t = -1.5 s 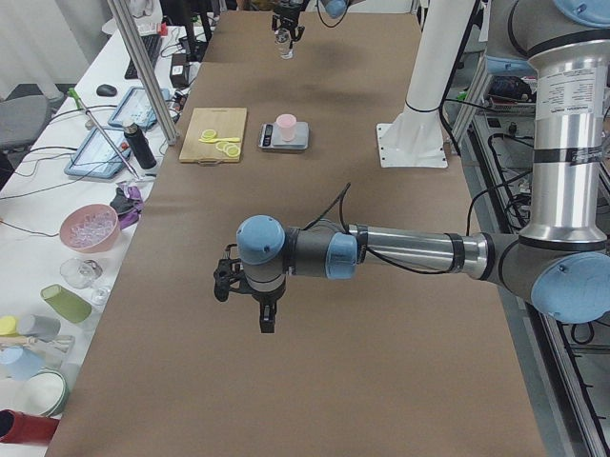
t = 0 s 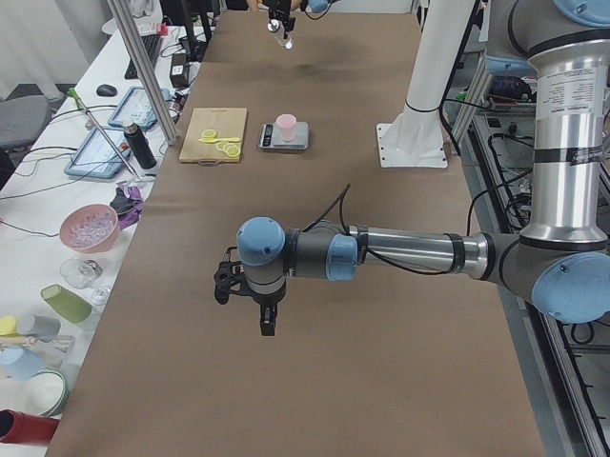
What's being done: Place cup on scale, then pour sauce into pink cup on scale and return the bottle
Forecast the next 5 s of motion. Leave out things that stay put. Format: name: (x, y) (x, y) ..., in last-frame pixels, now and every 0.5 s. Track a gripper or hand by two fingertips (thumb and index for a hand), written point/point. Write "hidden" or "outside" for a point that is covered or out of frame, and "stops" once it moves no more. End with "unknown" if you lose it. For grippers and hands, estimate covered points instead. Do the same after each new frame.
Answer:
clear glass sauce bottle: (281, 35) (278, 35) (275, 35) (273, 36) (271, 38) (271, 40) (273, 44) (275, 47) (277, 50) (279, 52) (281, 54)
robot's right gripper: (283, 39)/(274, 34) (281, 40)/(273, 35) (279, 41)/(272, 36) (276, 42)/(270, 36) (272, 44)/(265, 38) (272, 46)/(264, 40) (274, 52)/(265, 47) (278, 54)/(268, 49) (281, 55)/(271, 52) (283, 58)/(273, 54) (285, 58)/(274, 55)

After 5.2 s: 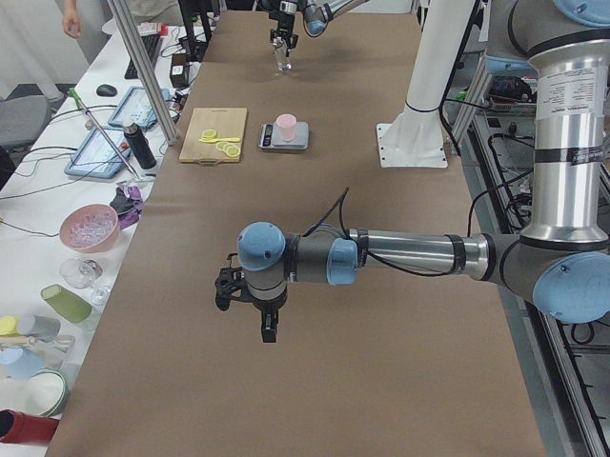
metal reacher stick with green handle: (108, 137) (104, 135) (98, 128) (41, 17) hidden hidden hidden hidden hidden hidden hidden
human hand: (78, 33)/(74, 38) (72, 59)/(69, 66) (66, 82)/(63, 91) (47, 32)/(48, 43) outside outside outside outside outside outside outside
robot's left gripper: (272, 336)/(274, 301) (268, 334)/(273, 299) (267, 334)/(273, 299) (267, 334)/(273, 299) (266, 334)/(271, 299) (264, 332)/(269, 298) (263, 331)/(268, 297) stops

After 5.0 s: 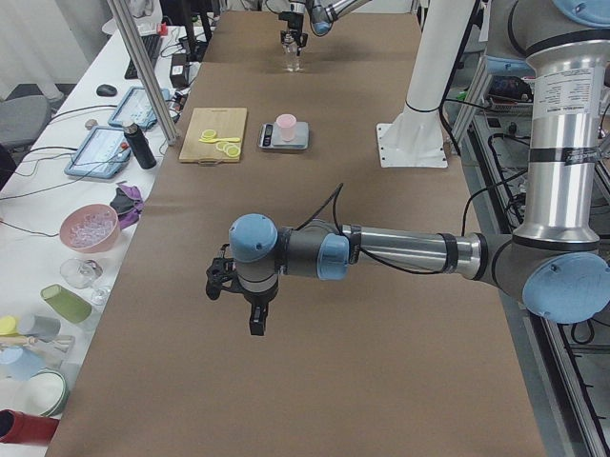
robot's right gripper: (297, 58)/(286, 56) (297, 58)/(286, 56) (297, 58)/(286, 56) (298, 56)/(284, 54) (298, 53)/(284, 51) (301, 48)/(287, 47) (301, 41)/(288, 40) (292, 31)/(282, 29) (277, 18)/(271, 15) (268, 13)/(268, 8) (268, 15)/(271, 8)

